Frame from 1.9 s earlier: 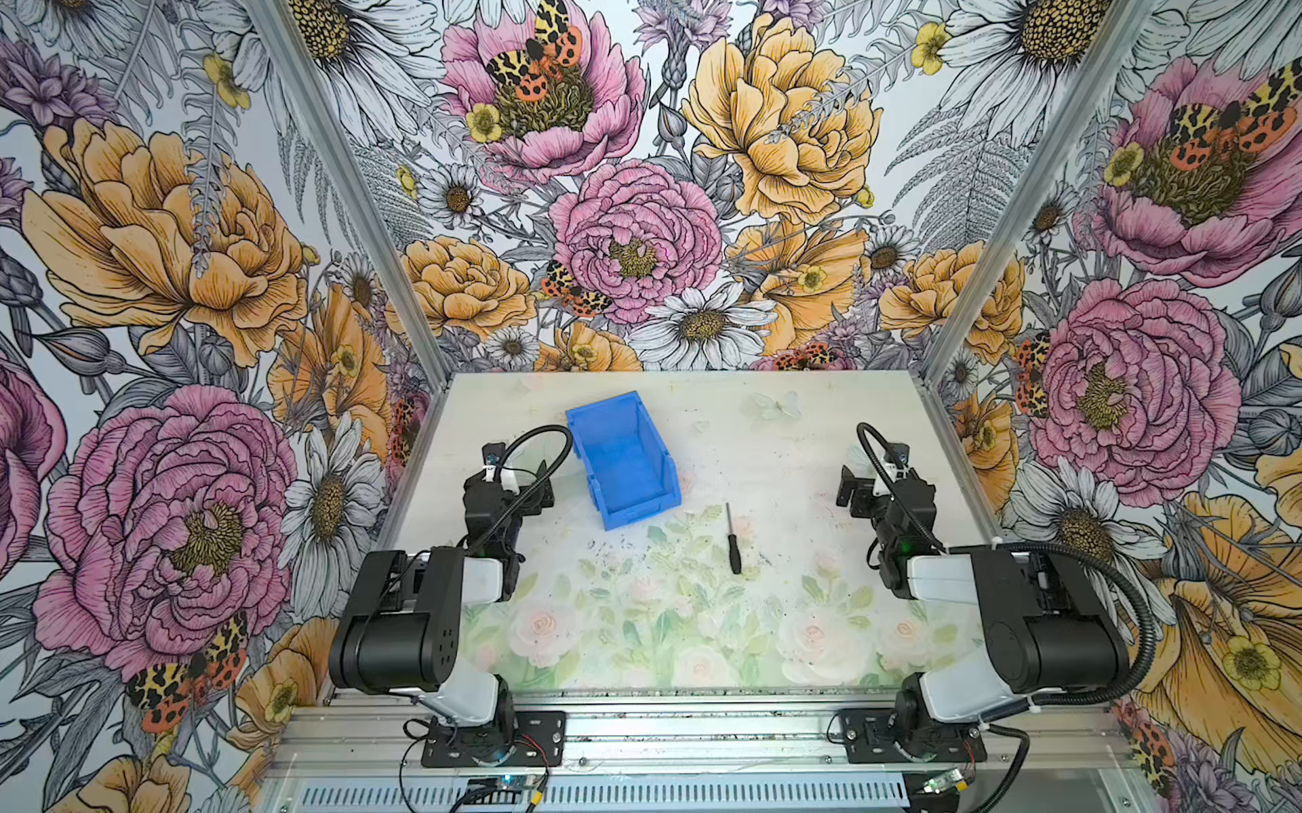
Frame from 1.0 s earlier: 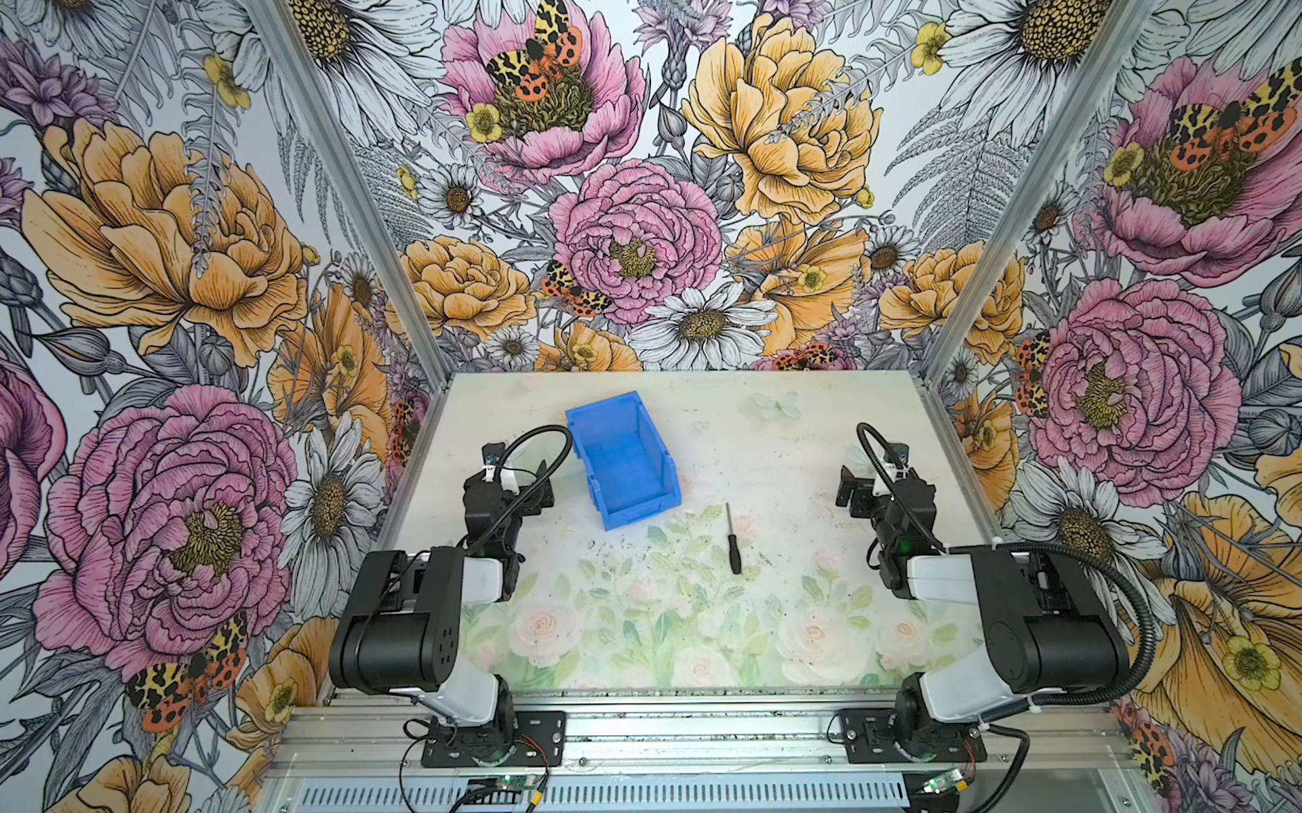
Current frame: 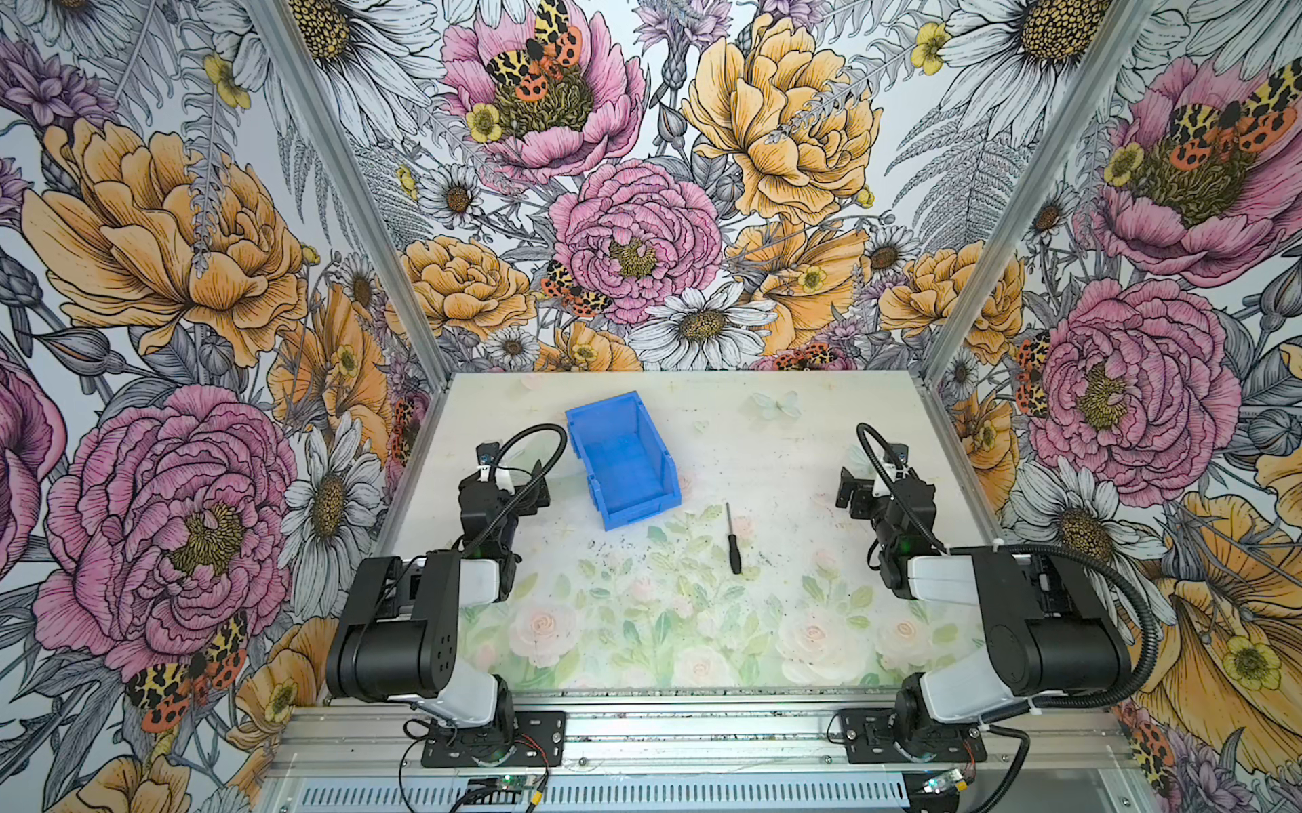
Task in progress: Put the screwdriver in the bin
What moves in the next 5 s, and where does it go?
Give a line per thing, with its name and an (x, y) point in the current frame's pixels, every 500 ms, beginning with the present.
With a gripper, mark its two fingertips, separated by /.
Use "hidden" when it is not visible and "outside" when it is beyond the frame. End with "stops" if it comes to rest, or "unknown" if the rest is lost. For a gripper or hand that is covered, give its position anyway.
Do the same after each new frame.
black-handled screwdriver: (732, 541) (732, 541) (732, 541) (732, 541) (732, 541) (732, 541) (732, 541) (735, 541) (738, 541) (730, 517) (707, 472)
left gripper: (496, 470)/(539, 465) (500, 473)/(541, 469) (504, 476)/(542, 472) (514, 483)/(546, 481) (556, 497)/(576, 511) (577, 510)/(597, 530) (580, 512)/(600, 533) (580, 512)/(600, 533) (578, 512)/(598, 533) (573, 509)/(593, 529) (564, 505)/(584, 525)
right gripper: (844, 470)/(883, 472) (835, 482)/(865, 476) (827, 495)/(848, 481) (795, 519)/(807, 495) (743, 539)/(746, 511) (723, 549)/(741, 530) (723, 557)/(751, 547) (730, 559)/(749, 554) (734, 561)/(749, 557) (729, 542)/(742, 538) (709, 500)/(721, 496)

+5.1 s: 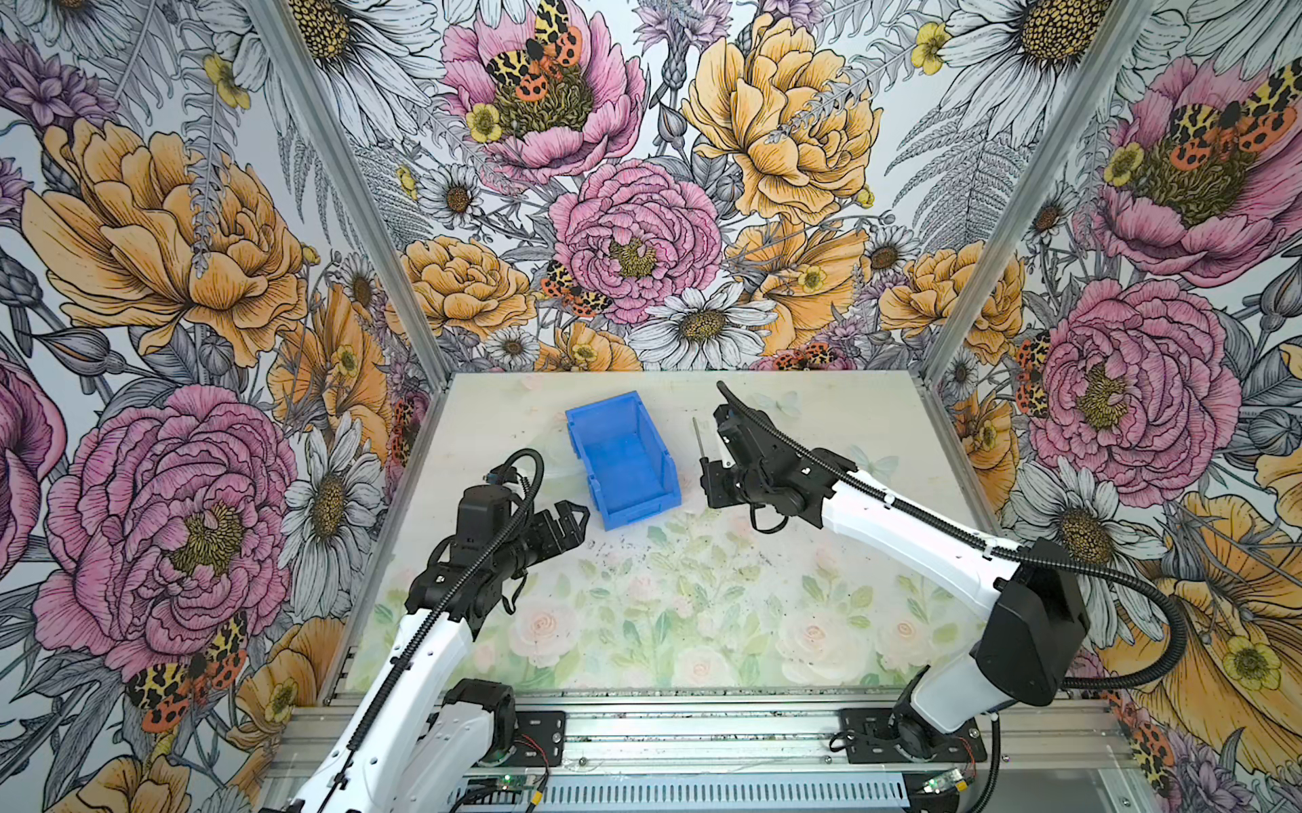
black-handled screwdriver: (702, 461) (665, 451) (627, 447) (614, 461) (614, 467) (621, 476) stops
left gripper: (562, 504)/(582, 524) (549, 500)/(570, 516) (549, 498)/(570, 514) (549, 500)/(570, 516) (549, 500)/(570, 516) (549, 498)/(570, 514) (544, 498)/(565, 513) (525, 496)/(550, 507) (503, 494)/(537, 496) (489, 491)/(530, 486) (491, 479)/(534, 475)
right gripper: (704, 490)/(716, 486) (667, 478)/(680, 474) (629, 472)/(641, 467) (616, 482)/(629, 478) (616, 488)/(629, 484) (612, 484)/(637, 478) (624, 468)/(638, 452) (688, 482)/(694, 457) (789, 489)/(799, 463) (837, 487)/(864, 481) (846, 473)/(882, 477)

